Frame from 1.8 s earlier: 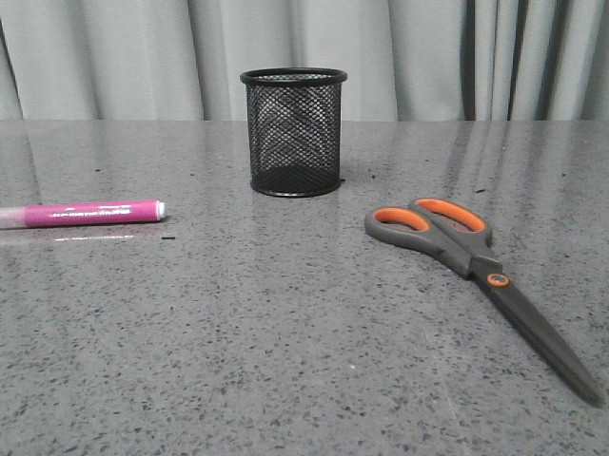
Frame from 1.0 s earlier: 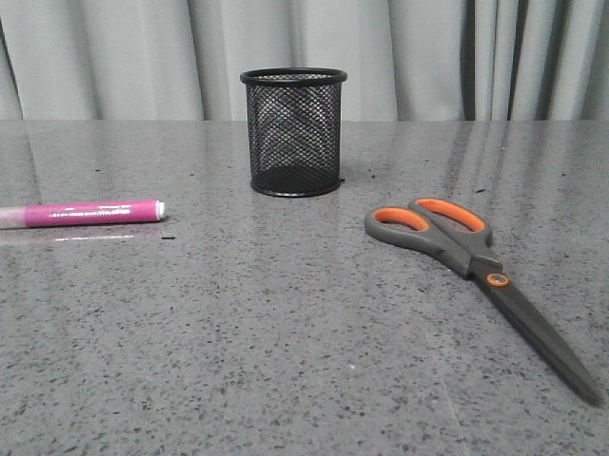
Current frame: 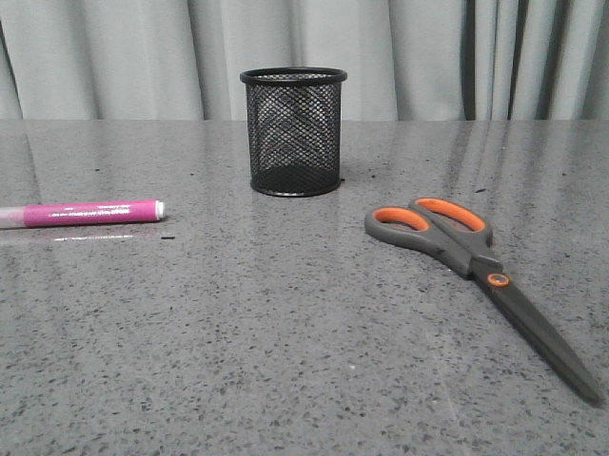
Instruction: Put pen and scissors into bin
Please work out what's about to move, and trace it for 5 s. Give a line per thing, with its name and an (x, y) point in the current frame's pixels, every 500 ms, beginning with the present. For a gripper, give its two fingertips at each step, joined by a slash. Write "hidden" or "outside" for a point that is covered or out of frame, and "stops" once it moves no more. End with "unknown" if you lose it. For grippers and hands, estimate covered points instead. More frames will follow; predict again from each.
pink pen: (80, 214) (80, 214) (80, 214) (80, 214) (80, 214) (79, 215) hidden (278, 19) (285, 45) (293, 88) (296, 105)
left gripper: outside outside outside (36, 140)/(52, 104) (73, 209)/(96, 176) (98, 231)/(116, 208) outside outside (306, 12)/(297, 16) outside outside

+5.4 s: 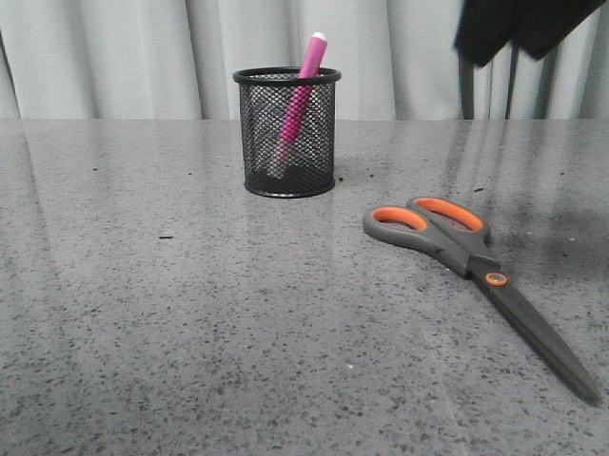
gray and orange scissors: (478, 272) (478, 272) (471, 272) (462, 274) hidden (265, 3) (274, 61) (280, 82) stops
black mesh pen holder: (287, 132) (287, 132) (287, 132) (287, 132) (287, 132) (287, 132) (291, 131) (300, 130) stops
right gripper: (475, 65)/(535, 57) (439, 226)/(518, 207) (438, 286)/(502, 268) (442, 285)/(481, 275) outside outside (254, 43)/(278, 38) outside outside outside outside

